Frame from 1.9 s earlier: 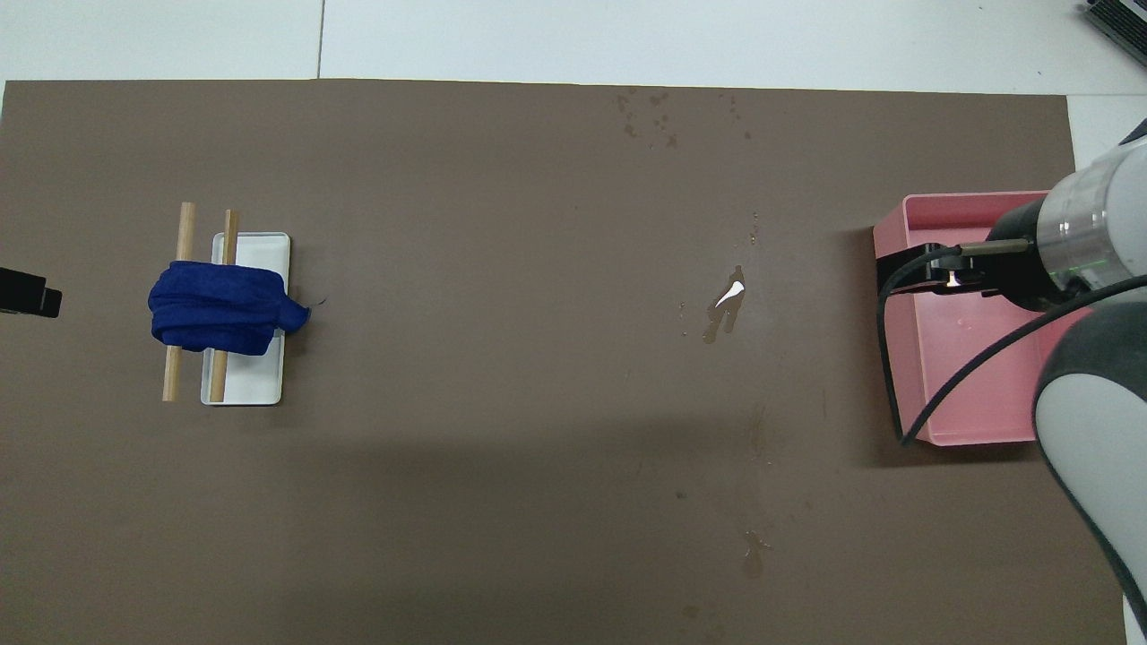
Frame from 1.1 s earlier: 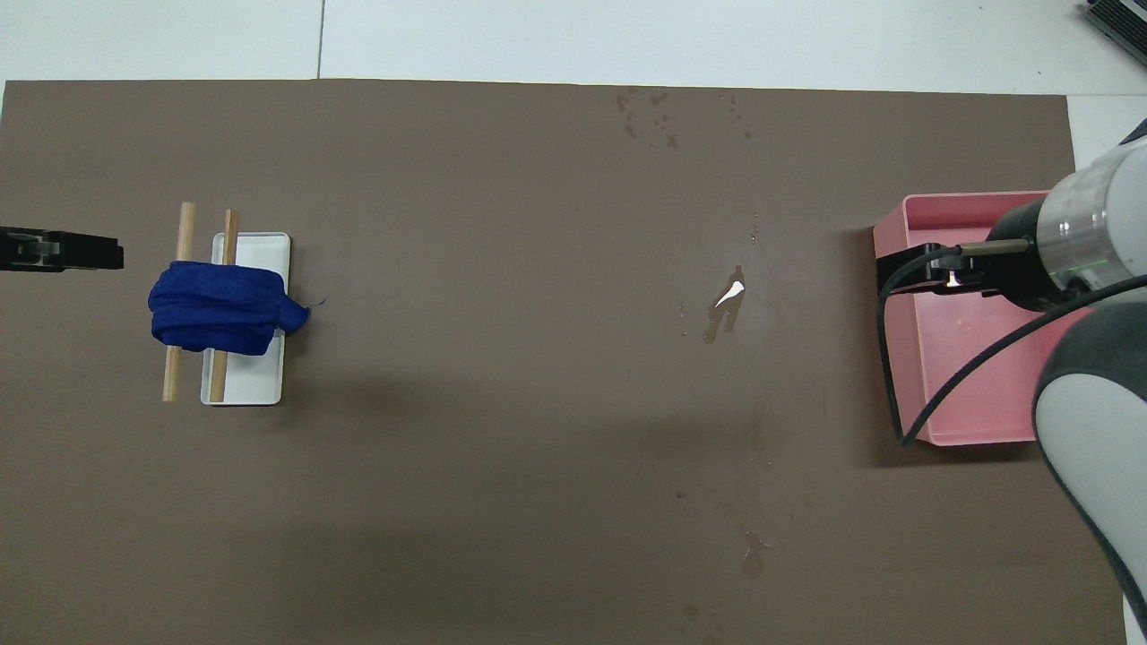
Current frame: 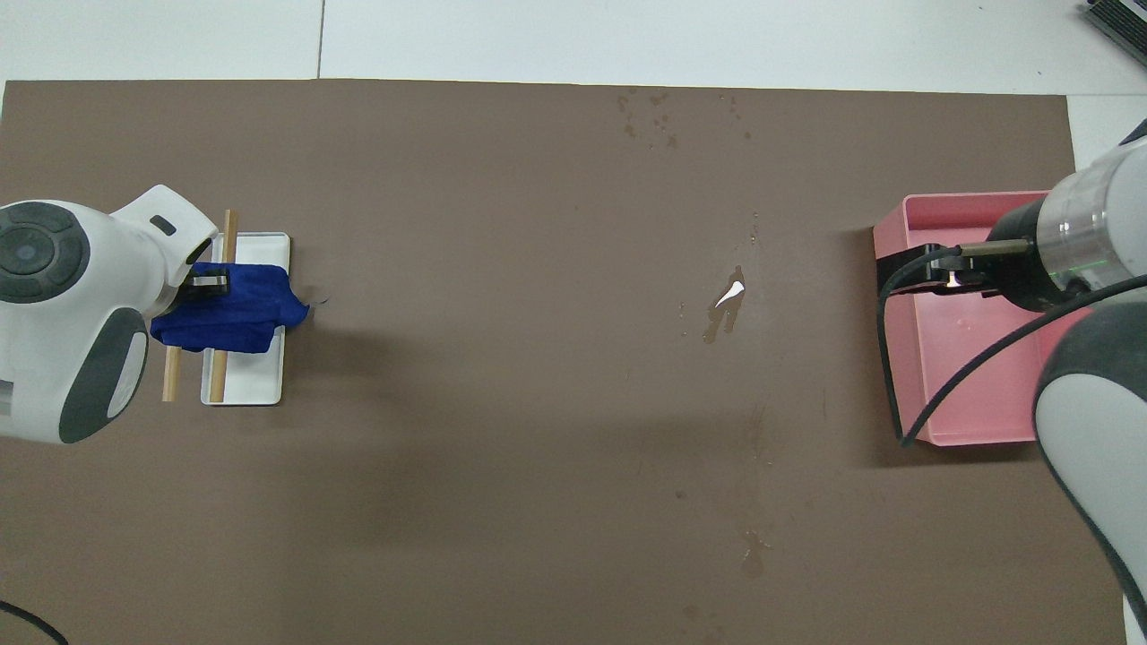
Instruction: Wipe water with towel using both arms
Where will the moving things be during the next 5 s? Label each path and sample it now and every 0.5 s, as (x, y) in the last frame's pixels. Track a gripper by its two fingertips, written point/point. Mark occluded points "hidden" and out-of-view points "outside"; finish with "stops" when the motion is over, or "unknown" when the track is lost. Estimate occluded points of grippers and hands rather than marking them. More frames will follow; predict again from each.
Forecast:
blue towel: (226, 306) (222, 303) (205, 310) (308, 268) (425, 297) (506, 318) (554, 344) (555, 364) (545, 362) (540, 361) (577, 356)
robot's left gripper: (206, 288)/(153, 291) (181, 283)/(164, 283) (180, 284)/(165, 289) (257, 245)/(252, 261) (366, 257)/(365, 275) (472, 297)/(469, 316) (525, 326)/(522, 345) (524, 356)/(520, 375) (522, 365)/(517, 383) (521, 373)/(516, 393) (469, 321)/(439, 402)
robot's right gripper: (981, 285)/(885, 286) (976, 280)/(882, 297) (949, 265)/(872, 320) (924, 258)/(868, 336) (793, 269)/(758, 361) (660, 303)/(629, 397) (582, 342)/(554, 437) (579, 333)/(550, 421) (564, 361)/(555, 391) (565, 370)/(559, 387) (578, 368)/(573, 385)

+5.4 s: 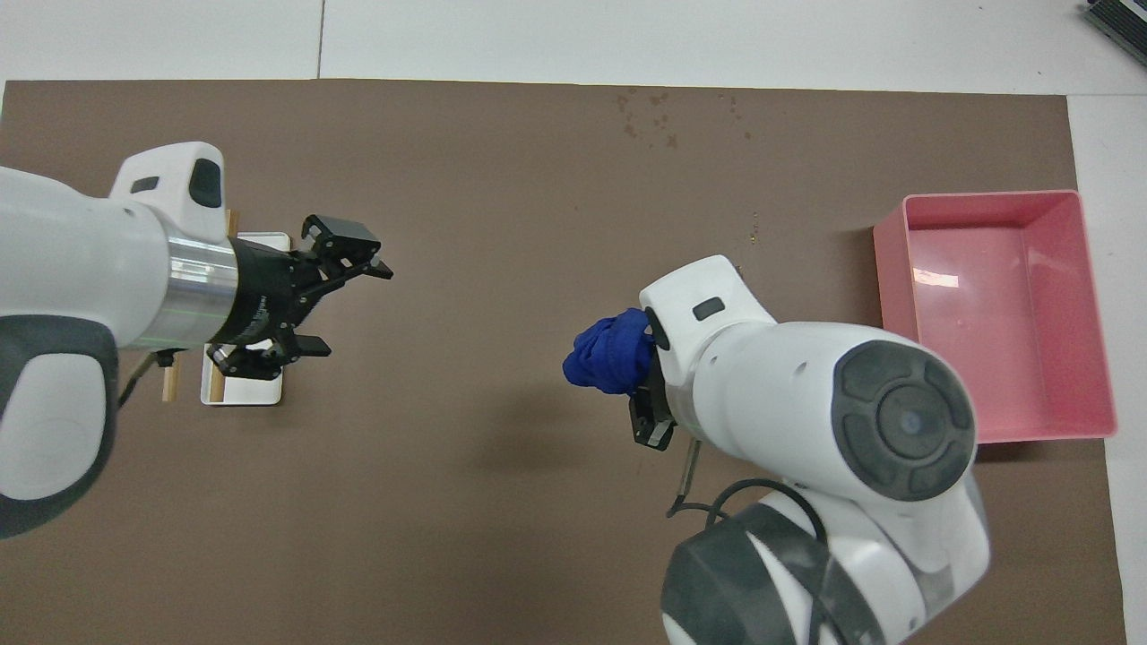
blue towel: (613, 351) (708, 318) (721, 303) (704, 280) (699, 273) (693, 280) (678, 290) (674, 293) (681, 296) (689, 303) (699, 305)
robot's left gripper: (385, 271)/(331, 344) (252, 273)/(166, 298) (196, 305)/(100, 311) stops
robot's right gripper: (640, 359)/(634, 375) (758, 318)/(753, 332) (753, 274)/(748, 287) (741, 253)/(737, 265) (734, 253)/(730, 264) (732, 265)/(726, 275) (699, 290)/(691, 299) (694, 308)/(685, 314) (712, 319)/(702, 325) (730, 335)/(720, 342) (744, 327)/(736, 335)

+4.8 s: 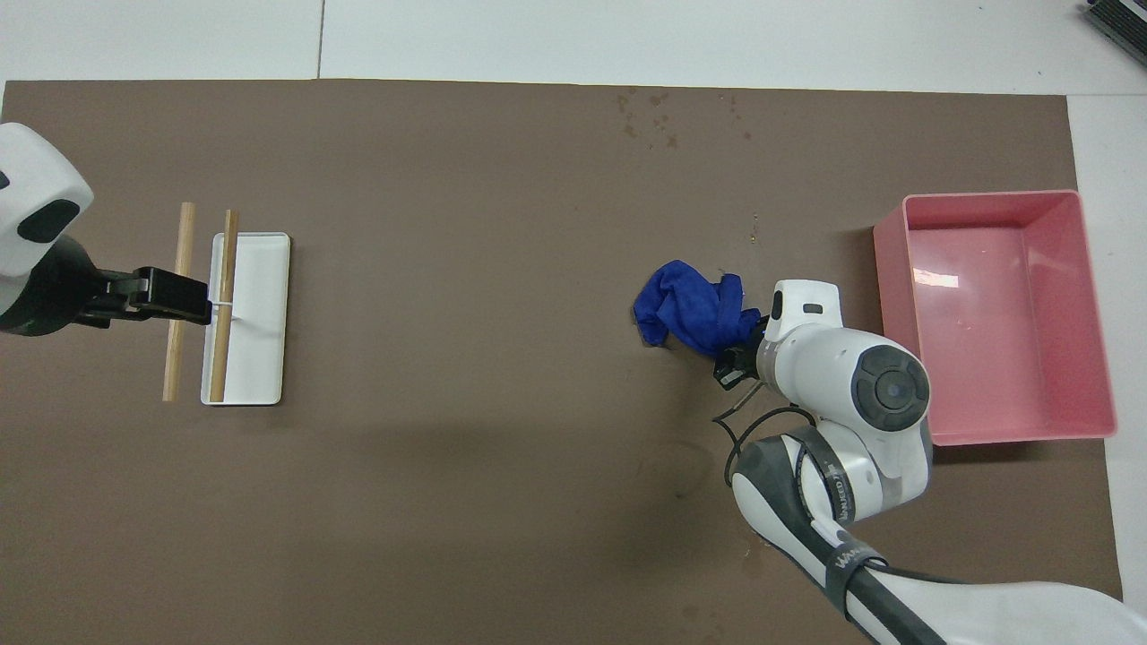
blue towel: (694, 308) (710, 298) (745, 255) (801, 239) (868, 254) (980, 271) (1045, 280) (1056, 284) (1014, 298) (981, 322) (960, 331)
robot's right gripper: (737, 335)/(728, 343) (781, 276)/(774, 285) (804, 222)/(798, 233) (857, 205)/(851, 218) (923, 222)/(917, 238) (1049, 236)/(1044, 254) (1138, 244)/(1134, 263) (1138, 247)/(1134, 264) (1045, 283)/(1042, 298) (1008, 311)/(1004, 324) (1016, 289)/(997, 342)

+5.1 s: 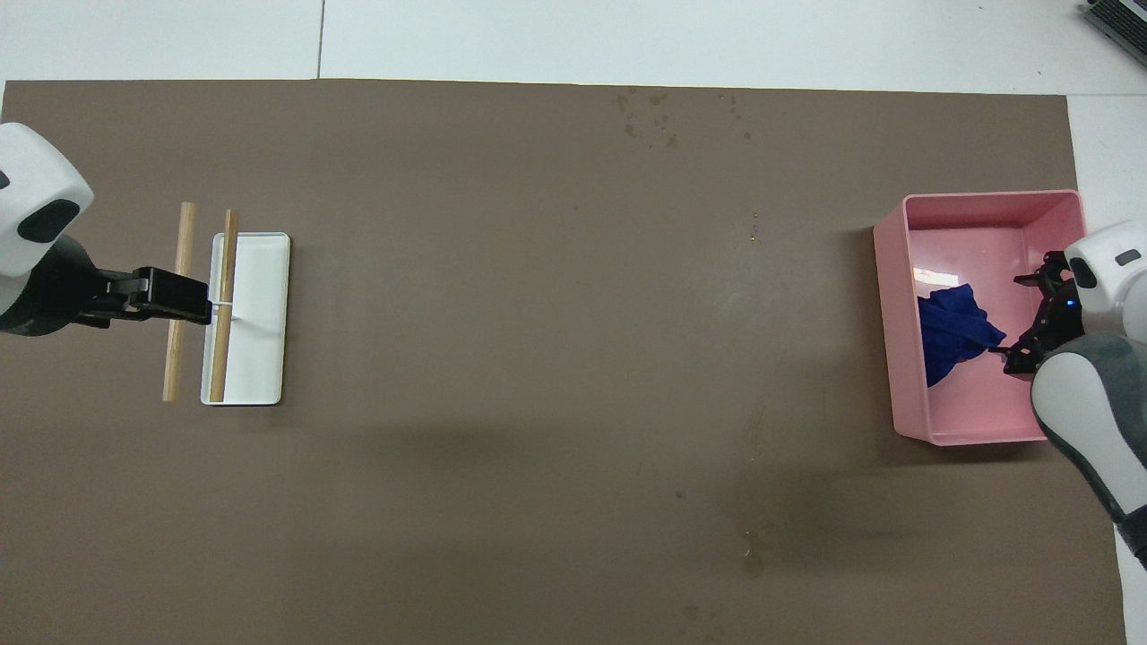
robot's right gripper: (1022, 283)/(999, 347) (1018, 283)/(979, 345) (986, 314)/(925, 368) (1009, 373)/(922, 409) (1019, 367)/(927, 392) (1014, 342)/(924, 360) (1013, 318)/(922, 334) (1033, 315)/(943, 324) (1041, 308)/(949, 314) (1040, 304)/(944, 315) (1061, 283)/(962, 293)

